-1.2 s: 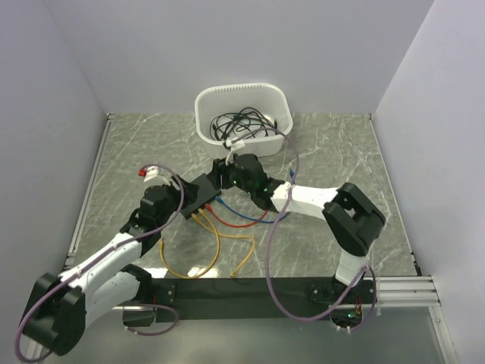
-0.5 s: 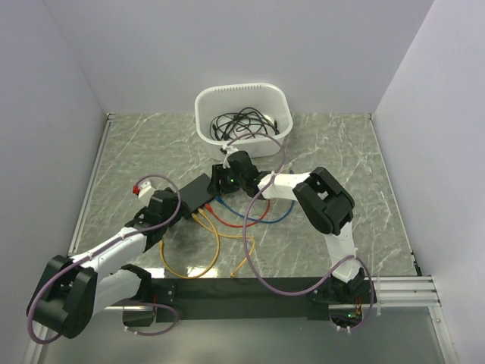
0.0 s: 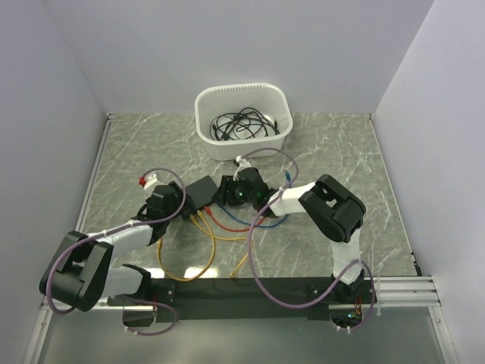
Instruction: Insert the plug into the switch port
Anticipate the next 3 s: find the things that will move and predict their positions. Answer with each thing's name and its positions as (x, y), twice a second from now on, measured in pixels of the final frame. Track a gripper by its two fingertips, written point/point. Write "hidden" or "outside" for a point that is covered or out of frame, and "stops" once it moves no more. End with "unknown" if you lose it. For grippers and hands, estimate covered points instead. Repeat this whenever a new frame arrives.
red ethernet cable: (242, 221) (240, 240) stops
blue ethernet cable: (263, 215) (255, 250) stops
yellow ethernet cable: (190, 256) (165, 253) stops
yellow ethernet cable: (228, 243) (205, 261) (197, 263) stops
robot's left gripper: (175, 206)/(189, 196) (178, 201)/(191, 194) (175, 198)/(189, 191) (167, 186)/(181, 179) (160, 189)/(174, 183) (144, 191)/(161, 189) (142, 191)/(159, 189)
robot's right gripper: (212, 200)/(223, 199) (212, 215)/(224, 214) (222, 211)/(237, 210) (233, 210)/(249, 204) (259, 228)/(274, 218) (287, 226)/(302, 217) (288, 226)/(302, 217)

